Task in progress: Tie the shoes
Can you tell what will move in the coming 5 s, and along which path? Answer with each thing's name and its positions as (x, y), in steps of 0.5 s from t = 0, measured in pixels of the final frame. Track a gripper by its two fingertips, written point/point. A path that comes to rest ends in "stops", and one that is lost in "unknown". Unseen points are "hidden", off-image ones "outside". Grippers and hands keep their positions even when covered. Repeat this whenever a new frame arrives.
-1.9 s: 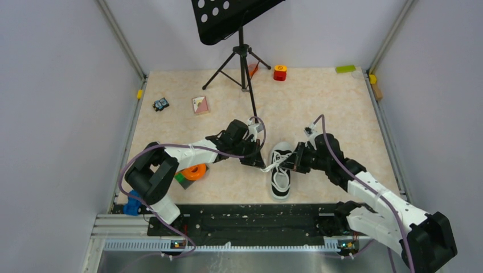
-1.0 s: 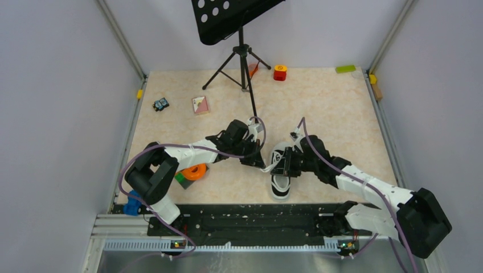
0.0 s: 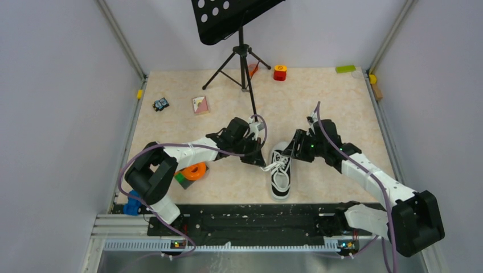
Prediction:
robot's right gripper: (283, 153)/(291, 156) (282, 149)/(289, 151) (279, 157)/(285, 158) (278, 156)/(283, 158) (277, 159)/(282, 161) (280, 161)/(280, 161) (285, 160)/(285, 160) (288, 162)/(288, 162) (290, 164)/(290, 164) (288, 164)/(289, 164) (288, 154)/(294, 157)

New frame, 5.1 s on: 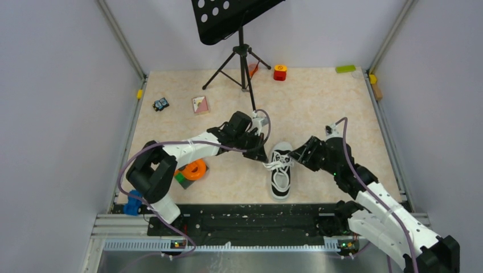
robot's right gripper: (289, 154)/(295, 157) (273, 165)/(278, 169) (274, 164)/(279, 168) (277, 164)/(278, 166) (281, 167)/(281, 167) (278, 165)/(281, 169) (280, 163)/(281, 167) (277, 163)/(279, 167) (278, 164)/(279, 166) (282, 166)/(282, 166) (277, 169)/(277, 169)

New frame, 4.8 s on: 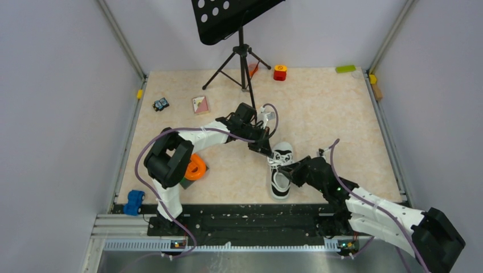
robot's right gripper: (279, 168)/(279, 168) (275, 166)/(275, 166) (272, 166)/(274, 168) (280, 162)/(283, 167) (280, 153)/(286, 156) (270, 161)/(276, 159) (267, 166)/(272, 161) (269, 165)/(273, 160) (272, 168)/(275, 163) (273, 169)/(276, 165) (274, 168)/(274, 168)

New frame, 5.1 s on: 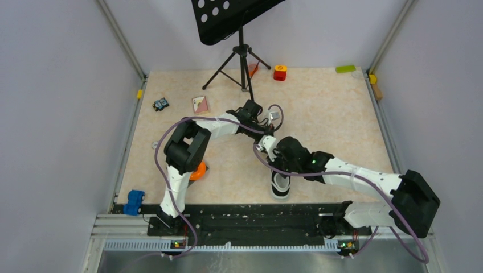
robot's left gripper: (278, 156)/(278, 156) (278, 156)/(278, 156) (278, 156)/(278, 156) (278, 156)/(278, 156) (277, 158)/(277, 158) (277, 158)/(277, 158) (278, 158)/(278, 158) (278, 157)/(278, 157) (277, 156)/(277, 156) (271, 158)/(271, 158) (264, 159)/(264, 159)
robot's right gripper: (274, 168)/(274, 168) (269, 169)/(269, 169) (265, 169)/(265, 169) (264, 169)/(267, 164) (284, 151)/(293, 150) (284, 162)/(290, 166) (281, 161)/(285, 165) (282, 163)/(285, 165) (285, 163)/(285, 163) (288, 165)/(288, 165) (291, 166)/(291, 166)

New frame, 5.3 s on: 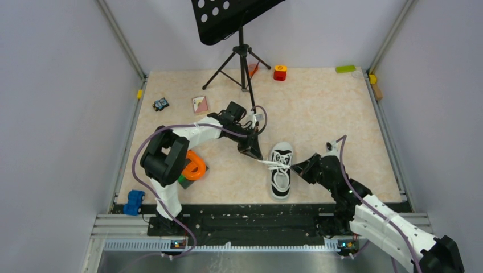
robot's right gripper: (292, 166)/(292, 166) (293, 166)/(293, 166) (295, 167)/(295, 167) (297, 167)/(297, 167) (298, 167)/(298, 167) (298, 168)/(298, 168) (299, 168)/(299, 168) (297, 166)/(304, 171) (277, 158)/(285, 162) (274, 164)/(280, 168) (277, 163)/(279, 165)

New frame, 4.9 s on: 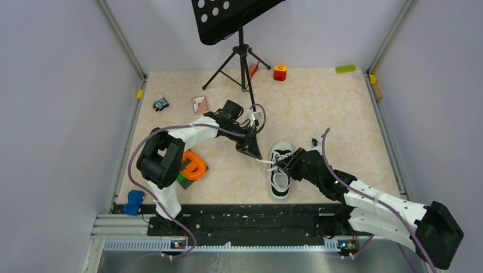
robot's right gripper: (276, 163)/(279, 165) (279, 166)/(279, 166) (274, 170)/(274, 170) (270, 168)/(270, 168) (276, 158)/(282, 162) (293, 158)/(298, 163) (277, 167)/(282, 170) (276, 163)/(280, 166) (277, 162)/(281, 165) (276, 169)/(280, 172) (273, 166)/(277, 169)

